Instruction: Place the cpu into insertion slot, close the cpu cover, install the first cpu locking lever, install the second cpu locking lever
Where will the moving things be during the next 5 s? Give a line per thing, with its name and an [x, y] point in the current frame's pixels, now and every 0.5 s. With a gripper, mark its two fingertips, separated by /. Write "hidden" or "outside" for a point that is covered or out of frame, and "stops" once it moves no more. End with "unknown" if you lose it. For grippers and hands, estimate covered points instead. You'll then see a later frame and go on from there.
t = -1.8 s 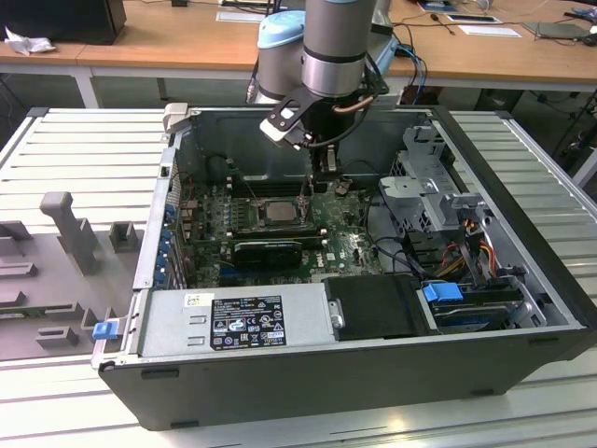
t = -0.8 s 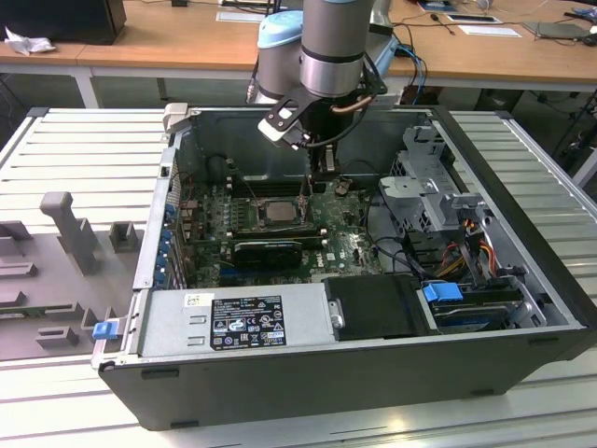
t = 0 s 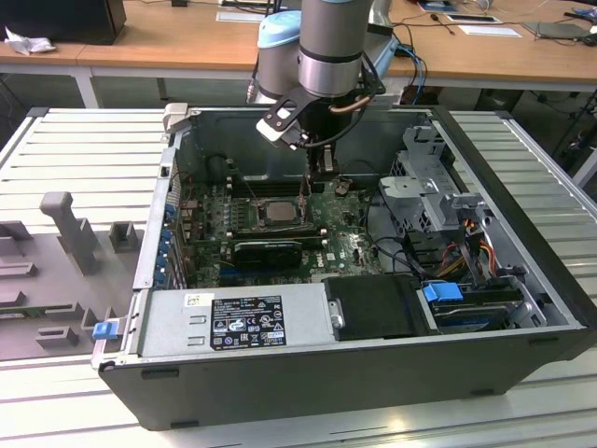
metal cpu cover: [302, 198] [302, 198] [301, 198] [298, 200] [292, 204] [285, 208] [282, 210] stops
gripper: [316, 193]/[316, 192] [316, 193]/[315, 192] [315, 193]/[315, 192] [314, 193]/[314, 192] [312, 193]/[312, 192] [309, 193]/[309, 193] [300, 200]/[300, 200] [290, 202]/[290, 202] [286, 202]/[286, 202] stops

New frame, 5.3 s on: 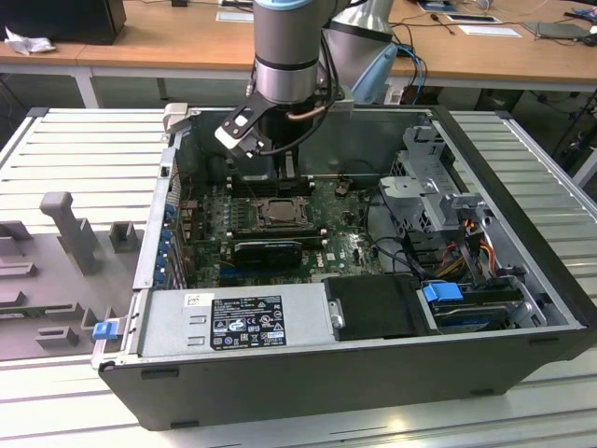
gripper: [284, 197]/[284, 196] [284, 193]/[284, 193] [284, 192]/[284, 192] [284, 191]/[284, 191] [285, 190]/[284, 190] [285, 189]/[285, 189] [285, 188]/[285, 188] [285, 187]/[285, 187] stops

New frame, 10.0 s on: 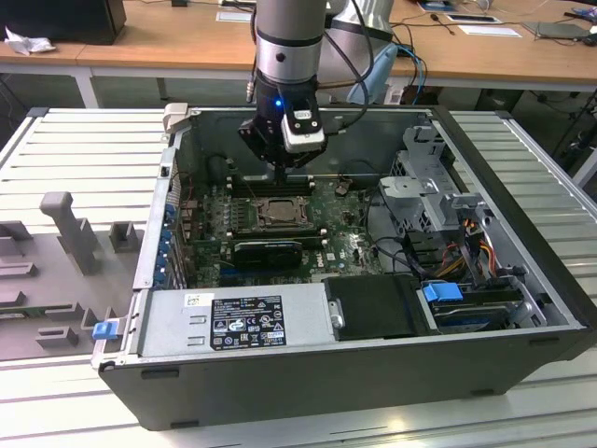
gripper: [281, 184]/[280, 184] [280, 185]/[280, 185] [283, 185]/[282, 185] [281, 186]/[281, 186] [267, 188]/[267, 188] [254, 188]/[253, 188] [250, 188]/[249, 188] [239, 189]/[239, 189] [231, 188]/[231, 188] [231, 181]/[231, 181] [240, 178]/[240, 178]

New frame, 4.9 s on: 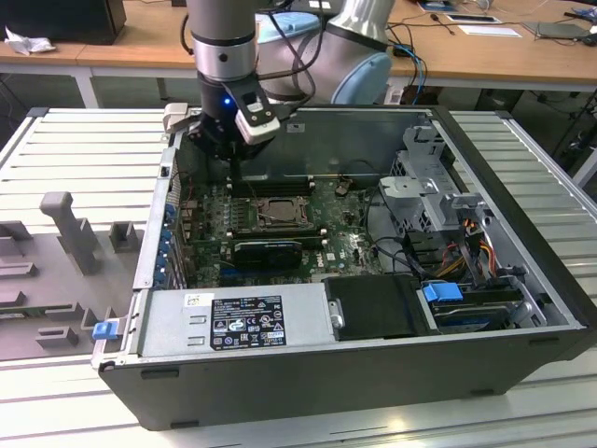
cpu locking lever: [250, 185] [272, 188] [275, 189] [276, 190] [277, 190] [277, 191] [278, 192] stops
gripper: [235, 179]/[235, 179] [260, 177]/[260, 177] [267, 178]/[266, 178] [269, 178]/[269, 178] [274, 181]/[274, 181] [279, 184]/[279, 184] [283, 187]/[283, 187] [285, 188]/[285, 188] stops

